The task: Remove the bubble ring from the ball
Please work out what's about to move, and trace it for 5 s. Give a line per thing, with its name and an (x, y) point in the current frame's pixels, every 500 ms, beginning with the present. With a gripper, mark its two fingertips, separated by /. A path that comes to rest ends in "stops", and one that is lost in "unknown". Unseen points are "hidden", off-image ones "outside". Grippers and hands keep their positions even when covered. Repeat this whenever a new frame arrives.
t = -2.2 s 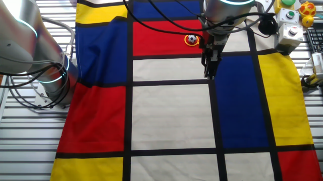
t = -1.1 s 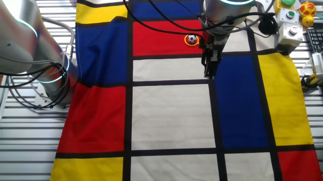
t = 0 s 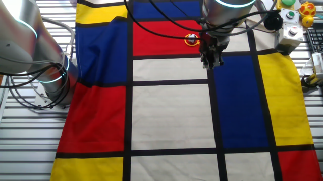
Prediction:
gripper: (204, 63)/(206, 69) (208, 59)/(208, 59) (206, 61)/(206, 61) (209, 63)/(209, 63) (209, 63)/(209, 63) (209, 63)/(209, 63) (211, 53)/(211, 53) (206, 40)/(207, 41) (198, 37)/(203, 44) (194, 33)/(202, 44) (193, 34)/(200, 45)

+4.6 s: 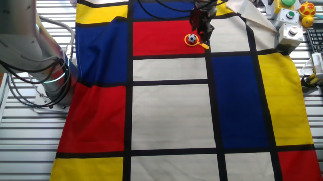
small black and white soccer ball: (192, 38) (192, 38) (192, 38) (192, 38) (192, 38) (192, 38) (193, 38) (193, 38) (193, 38) (189, 45) (184, 51)
gripper: (194, 34)/(201, 45) (193, 34)/(200, 44) (194, 32)/(201, 43) (194, 32)/(201, 43) (194, 32)/(201, 43) (193, 34)/(199, 45) (190, 36)/(196, 46) (191, 36)/(196, 45) (193, 39)/(197, 44) (192, 45)/(197, 51) (184, 53)/(188, 59)

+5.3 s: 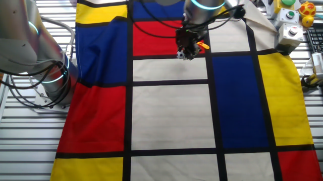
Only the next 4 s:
gripper: (179, 54)/(183, 60) (176, 56)/(180, 62) (176, 56)/(181, 62) (179, 50)/(185, 58) (182, 41)/(185, 47) (181, 29)/(181, 29) (179, 22)/(179, 22) stops

